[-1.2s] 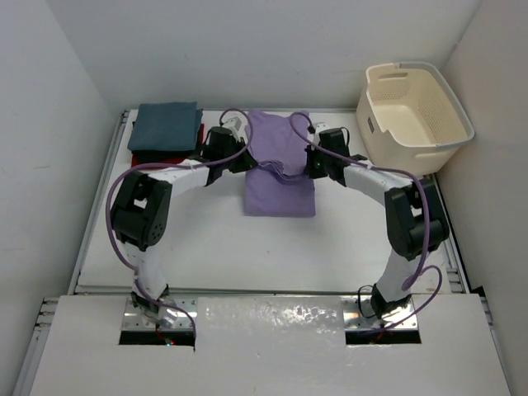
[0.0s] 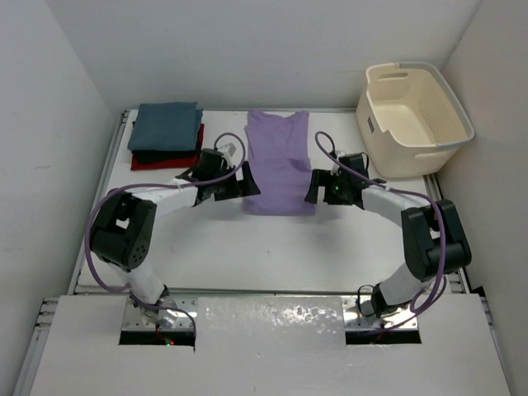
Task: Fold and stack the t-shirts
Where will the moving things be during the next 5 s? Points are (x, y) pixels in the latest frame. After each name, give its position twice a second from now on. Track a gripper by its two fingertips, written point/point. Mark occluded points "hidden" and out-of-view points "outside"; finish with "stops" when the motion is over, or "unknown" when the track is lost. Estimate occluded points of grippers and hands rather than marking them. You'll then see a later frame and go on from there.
purple t-shirt: (279, 164) (279, 164) (279, 168) (279, 178) (281, 178) (284, 177) (281, 171) (280, 169) stops
robot's left gripper: (237, 196)/(259, 192) (243, 212)/(253, 210) (251, 211)/(252, 211) (247, 218)/(248, 217) (252, 200)/(253, 200) (250, 160)/(251, 160) (249, 146)/(250, 146) (238, 144)/(257, 136) (251, 131)/(271, 125) (253, 146)/(272, 138) (252, 137)/(271, 130)
robot's right gripper: (306, 198)/(330, 200) (304, 206)/(318, 210) (308, 211)/(309, 211) (313, 220)/(313, 220) (320, 191)/(321, 191) (319, 155)/(319, 155) (310, 143)/(311, 143) (292, 131)/(311, 139) (295, 124)/(315, 129) (285, 135)/(302, 142) (286, 130)/(303, 136)

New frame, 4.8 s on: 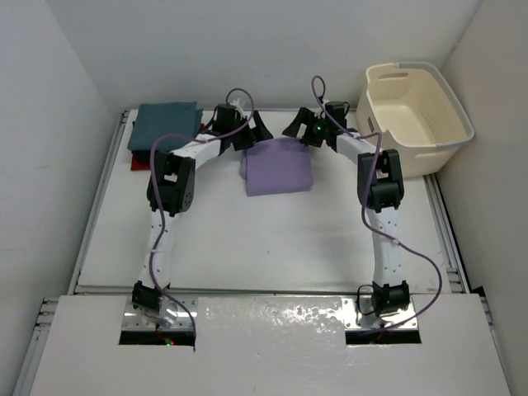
purple t-shirt: (277, 166) (277, 166) (277, 166) (281, 166) (275, 164) (237, 149) (205, 130) (191, 111) (172, 112) (165, 122) (164, 125)
robot's left gripper: (252, 144)/(271, 136) (239, 134)/(262, 128) (235, 163)/(257, 158) (256, 165)/(260, 165) (252, 158)/(254, 158) (226, 130)/(228, 131) (205, 109)/(206, 110) (180, 88)/(182, 89) (152, 93)/(154, 93) (147, 103)/(149, 103) (129, 104)/(157, 107)
robot's right gripper: (285, 133)/(302, 140) (294, 131)/(315, 135) (309, 167)/(332, 169) (319, 174)/(344, 174) (325, 177)/(351, 177) (332, 177)/(360, 177) (335, 178)/(363, 177) (335, 178)/(363, 177) (334, 182)/(362, 182) stops

